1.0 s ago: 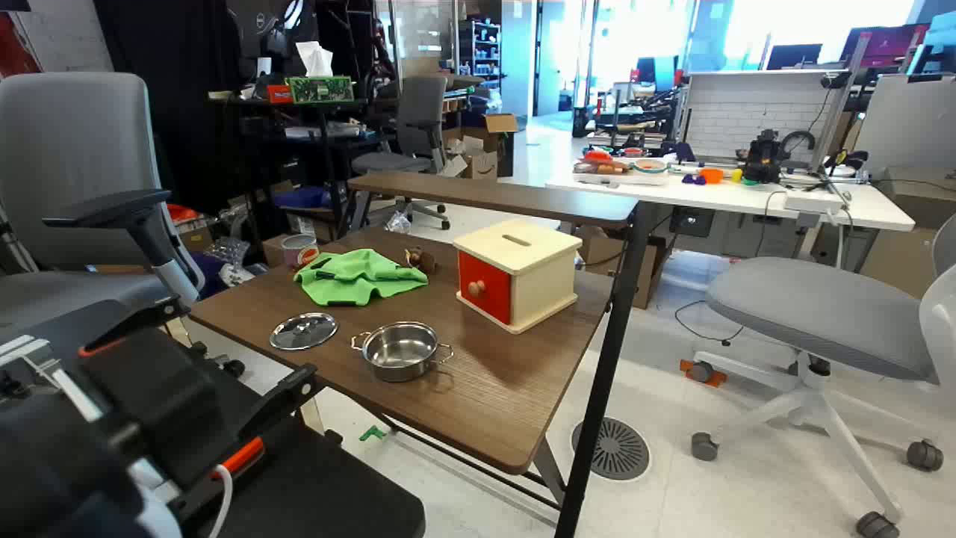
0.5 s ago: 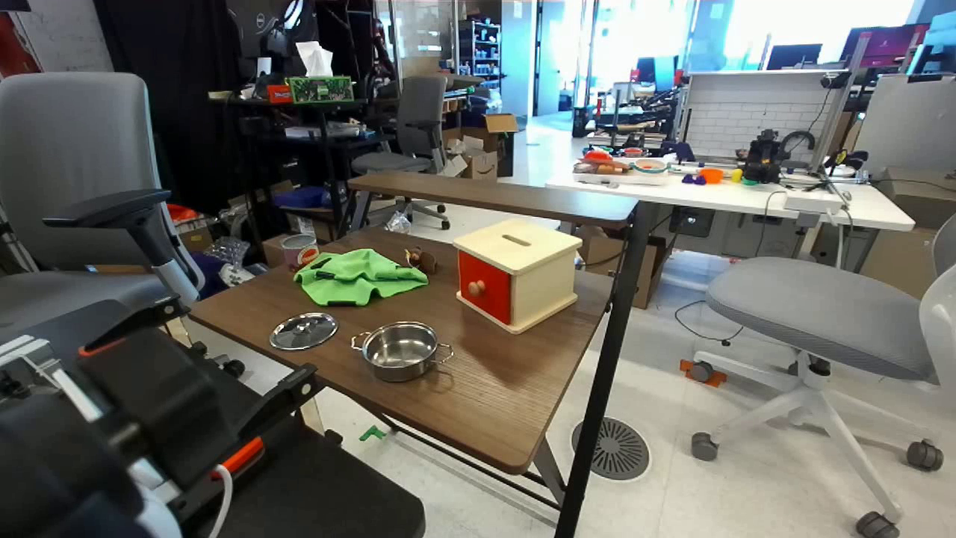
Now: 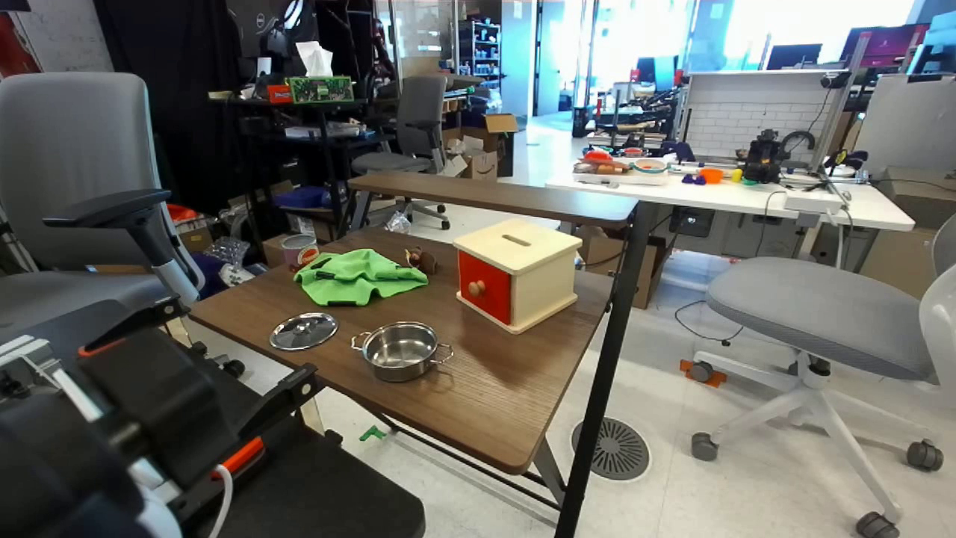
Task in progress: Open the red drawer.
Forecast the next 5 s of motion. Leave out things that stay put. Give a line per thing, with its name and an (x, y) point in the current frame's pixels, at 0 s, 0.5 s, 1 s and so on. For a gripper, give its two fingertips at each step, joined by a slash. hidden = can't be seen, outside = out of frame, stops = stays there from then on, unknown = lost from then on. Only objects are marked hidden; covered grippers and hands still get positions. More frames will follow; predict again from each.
red wooden drawer with knob: (511, 279) (511, 279) (511, 279) (511, 279) (511, 279) (511, 279) (511, 279) (507, 281) (502, 283) (496, 285) (488, 289)
black robot gripper: outside outside (384, 214)/(426, 239) (408, 237)/(449, 262) (435, 265)/(475, 289) (448, 276)/(486, 299) (455, 281)/(492, 304) (456, 287)/(485, 306) (453, 294)/(475, 307) (451, 300)/(465, 308) (432, 294)/(454, 307)

